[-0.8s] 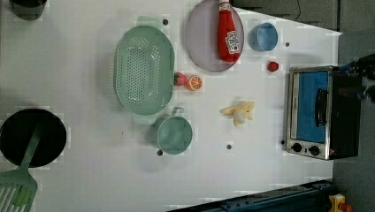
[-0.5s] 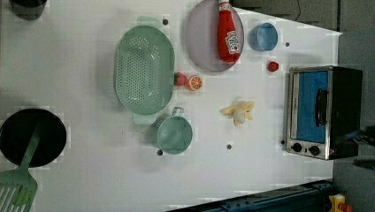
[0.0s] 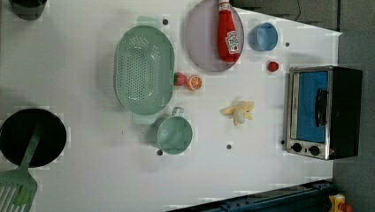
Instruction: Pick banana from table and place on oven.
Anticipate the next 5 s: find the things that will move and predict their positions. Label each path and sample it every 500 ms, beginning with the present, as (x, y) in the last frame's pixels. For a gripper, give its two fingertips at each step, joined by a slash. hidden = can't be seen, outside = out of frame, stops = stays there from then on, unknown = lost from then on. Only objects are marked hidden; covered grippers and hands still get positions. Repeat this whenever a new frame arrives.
peeled toy banana: (239, 112) (239, 112) (239, 112) (240, 114) (241, 117) (245, 110) (278, 100) (337, 86) (352, 89) (354, 97) (356, 105)
black robot gripper: outside outside (257, 108)/(272, 126) (242, 109)/(256, 125) (229, 119)/(242, 131) (235, 115)/(245, 122) (268, 104)/(280, 115) (325, 91)/(339, 104) (340, 93)/(354, 107) (343, 100)/(356, 113) (346, 107)/(358, 120)

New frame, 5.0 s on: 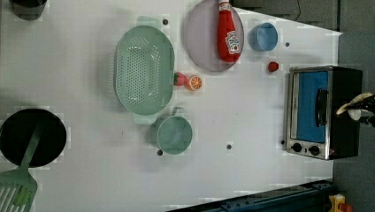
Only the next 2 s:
black robot gripper: (346, 108)/(358, 120) outside outside outside (343, 84)/(359, 111)

